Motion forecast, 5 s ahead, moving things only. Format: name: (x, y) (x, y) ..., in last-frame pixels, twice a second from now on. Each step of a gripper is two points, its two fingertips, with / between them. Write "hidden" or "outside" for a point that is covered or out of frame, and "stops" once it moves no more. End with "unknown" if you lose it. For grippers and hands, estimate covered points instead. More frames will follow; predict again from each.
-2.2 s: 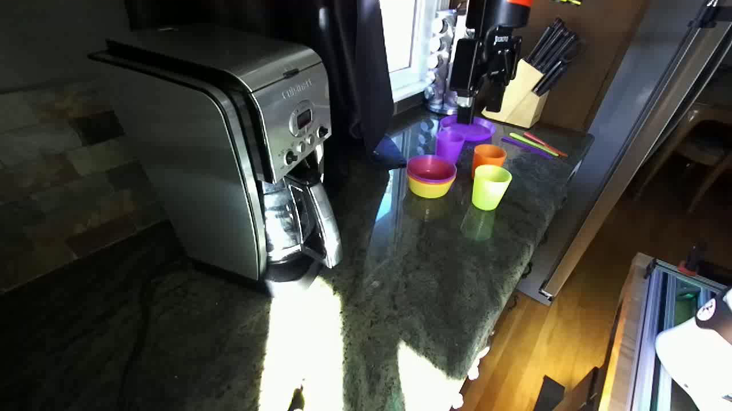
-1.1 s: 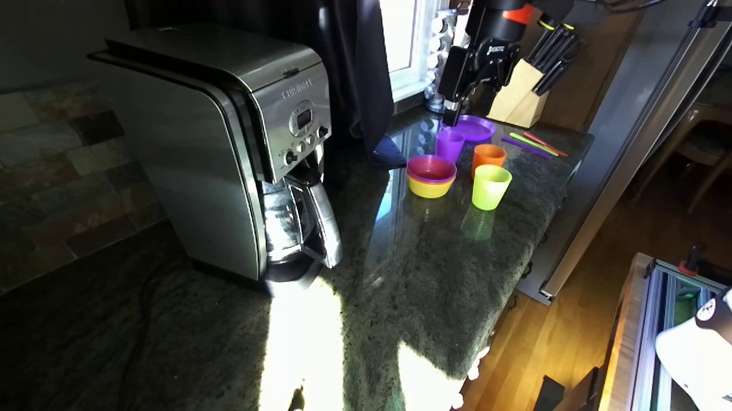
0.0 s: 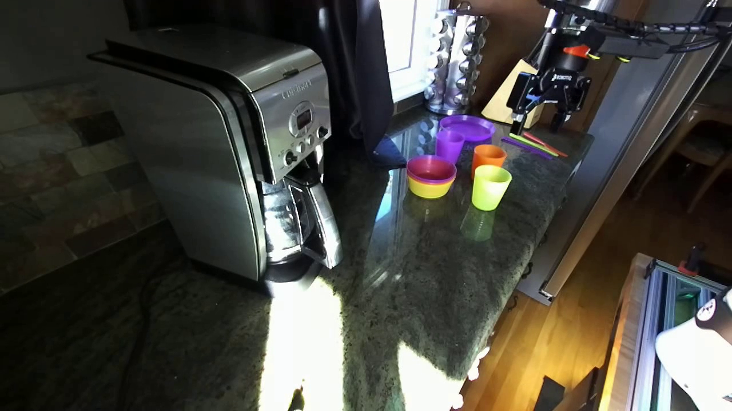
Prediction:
gripper: (551, 133)/(517, 134) (557, 143)/(519, 138) (558, 138)/(519, 130) (550, 131)/(512, 124) (518, 146)/(484, 136) (515, 155)/(481, 145) (506, 165)/(473, 155) (501, 170)/(469, 163) (497, 165)/(473, 160) (503, 157)/(481, 151) (511, 163)/(489, 156)

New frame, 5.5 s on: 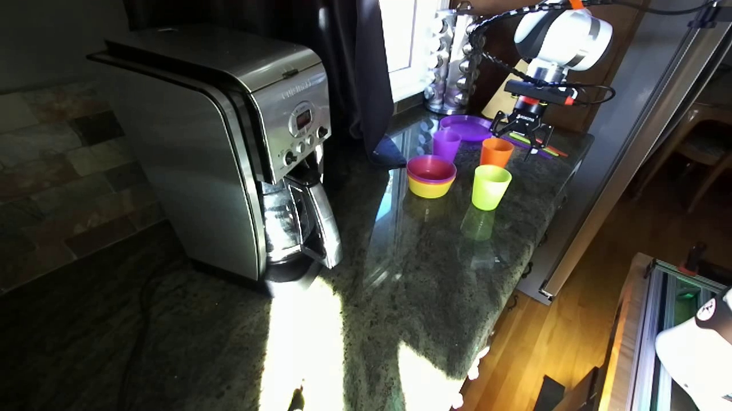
orange plastic cup: (495, 155) (496, 160) (493, 161) (492, 161) (494, 151) (499, 147) (507, 147) (514, 158) (521, 169) (525, 170) (518, 168)
gripper: (524, 161)/(495, 152) (527, 166)/(494, 155) (508, 167)/(477, 156) (506, 172)/(473, 163) (502, 168)/(478, 162) (514, 156)/(490, 149) (519, 157)/(498, 149) (537, 158)/(509, 150) (538, 155)/(506, 145) (566, 158)/(529, 154) (552, 162)/(516, 159)

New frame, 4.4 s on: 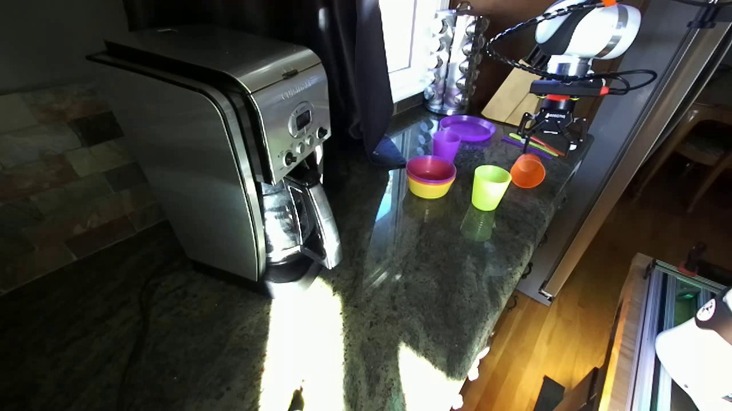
orange plastic cup: (527, 171) (518, 168) (517, 169) (520, 172) (515, 170) (514, 157) (513, 143) (516, 146) (520, 151) (524, 155) (522, 158)
gripper: (564, 158)/(527, 154) (555, 161)/(519, 158) (544, 165)/(509, 160) (543, 168)/(510, 164) (533, 168)/(508, 164) (527, 153)/(503, 148) (527, 137)/(503, 133) (539, 133)/(515, 130) (547, 142)/(522, 138) (541, 148)/(518, 142) (539, 148)/(516, 142)

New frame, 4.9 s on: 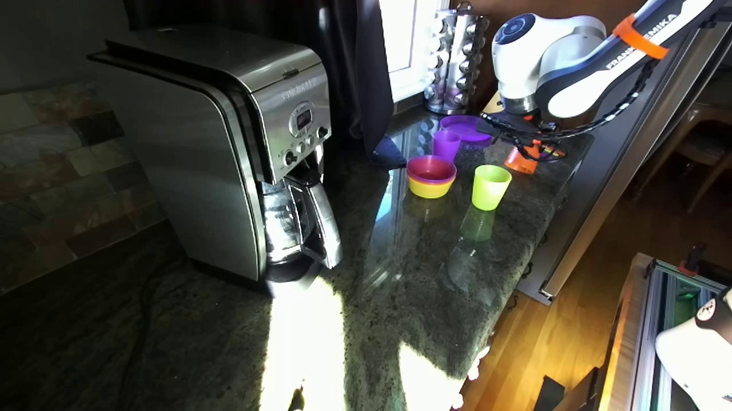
gripper: (540, 148)/(517, 142) (537, 151)/(506, 141) (534, 151)/(501, 144) (544, 144)/(507, 140) (544, 139)/(508, 137) (558, 121)/(524, 124) (565, 117)/(536, 124) (565, 118)/(536, 124) (565, 122)/(540, 128) (571, 123)/(546, 128) (566, 129)/(542, 134)

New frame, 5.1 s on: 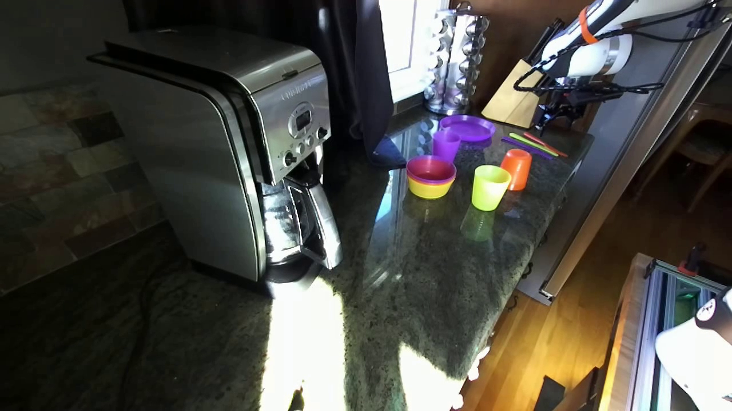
orange plastic knife: (546, 145) (546, 145) (547, 144) (550, 142) (554, 143) (554, 143) (554, 143) (550, 143) (545, 143) (547, 140) (553, 129)
gripper: (565, 130)/(541, 135) (557, 133)/(533, 138) (548, 138)/(536, 140) (544, 138)/(540, 139) (559, 130)/(558, 130) (568, 129)/(555, 132) (568, 132)/(543, 137) (555, 140)/(538, 142) (545, 140)/(540, 141) (547, 138)/(542, 138) (553, 127)/(548, 127)

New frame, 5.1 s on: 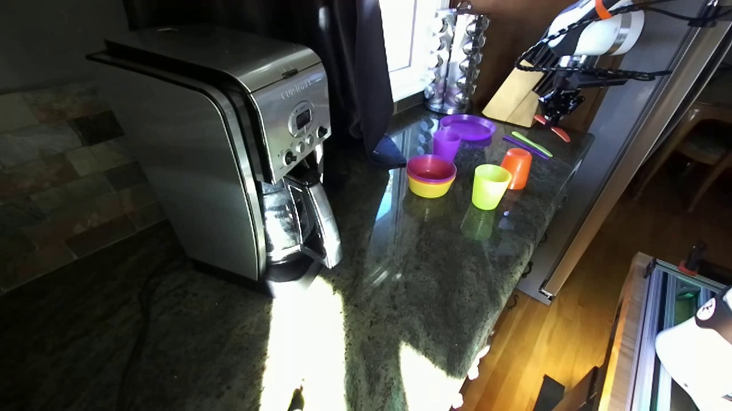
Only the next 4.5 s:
orange plastic knife: (554, 128) (554, 134) (546, 134) (535, 134) (525, 138) (524, 142) (523, 146) (523, 148) stops
gripper: (553, 127)/(548, 127) (551, 132)/(547, 133) (544, 133)/(539, 133) (531, 133)/(527, 133) (519, 137)/(515, 138) (520, 140)/(516, 141) (520, 144)/(516, 145) (520, 146)/(516, 147) stops

